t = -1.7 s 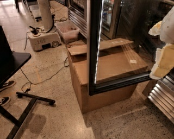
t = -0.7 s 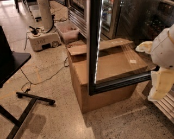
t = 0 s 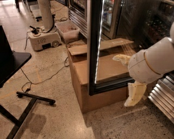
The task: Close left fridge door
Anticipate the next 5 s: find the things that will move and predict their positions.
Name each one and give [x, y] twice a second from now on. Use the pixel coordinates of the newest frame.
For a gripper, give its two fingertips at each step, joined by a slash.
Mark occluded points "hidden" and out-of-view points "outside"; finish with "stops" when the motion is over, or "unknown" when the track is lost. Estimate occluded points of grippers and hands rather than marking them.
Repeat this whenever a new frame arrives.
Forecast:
robot gripper: [113, 58]/[126, 105] [97, 59]/[111, 103] [86, 62]/[101, 106] [86, 62]/[97, 108] [85, 58]/[88, 102] [81, 51]/[77, 92] [75, 46]/[68, 83] [66, 46]/[58, 79] [66, 42]/[54, 70] [67, 39]/[53, 59] [67, 39]/[55, 54]

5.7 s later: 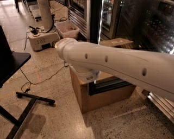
glass fridge door with steel frame: [129, 41] [129, 41] [129, 41] [129, 41] [129, 41] [129, 41] [129, 41] [131, 42] [134, 44] [138, 46] [141, 48]
robot gripper: [66, 40]/[56, 46] [66, 39]/[56, 45] [65, 38]/[56, 43] [58, 33]/[51, 36] [62, 30]/[57, 33] [72, 29]/[68, 33] [83, 35]/[80, 38] [89, 38]/[87, 42] [96, 45]/[94, 48] [102, 54]/[101, 58] [107, 67]/[106, 71]

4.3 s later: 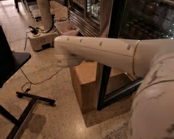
glass fridge door with steel frame: [137, 46] [140, 48] [139, 49] [138, 50] [144, 50] [134, 50] [131, 50] [132, 50] [130, 51] [127, 52] [124, 54]
robot gripper: [101, 50]/[99, 53] [106, 63]/[104, 66] [107, 77]/[106, 81] [107, 87]/[105, 91] [107, 87]/[105, 91] [107, 87]/[105, 91] [107, 87]/[105, 91] [121, 86]/[120, 90] [128, 85]/[127, 89] [131, 85]/[131, 89] [135, 85]/[134, 89]

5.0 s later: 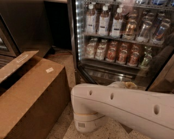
glass fridge door with steel frame: [124, 54] [120, 55] [113, 54] [106, 53] [107, 52] [106, 53] [106, 52] [107, 52] stops
robot gripper: [135, 85]/[134, 89] [135, 85]/[135, 89] [135, 85]/[135, 89] [135, 84]/[135, 89] [139, 83]/[141, 88] [132, 81]/[135, 85] [130, 77]/[133, 80] [129, 72]/[133, 74] [129, 67]/[133, 68] [124, 65]/[130, 66] [122, 62]/[128, 63]

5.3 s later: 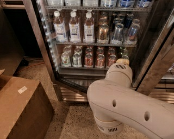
glass fridge door with steel frame: [107, 50] [106, 49] [106, 49] [106, 49] [106, 48] [105, 47] [104, 47] stops
robot gripper: [121, 60]/[127, 61] [121, 55]/[127, 56] [120, 57]/[126, 58] [118, 59]/[124, 59] [118, 55]/[124, 56] [119, 53]/[124, 53] [120, 50]/[125, 51] [121, 48]/[126, 49] [121, 46]/[127, 47] [121, 43]/[126, 44] [120, 43]/[126, 44]

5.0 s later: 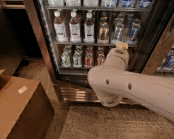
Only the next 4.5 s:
glass fridge door with steel frame: [103, 46] [103, 45] [103, 44] [102, 44] [102, 44] [102, 44] stops
robot gripper: [120, 43]/[126, 44] [119, 40]/[125, 41] [118, 36]/[123, 37] [118, 35]/[123, 36] [118, 35]/[124, 36] [118, 34]/[124, 35] [118, 33]/[124, 33] [118, 30]/[124, 31] stops

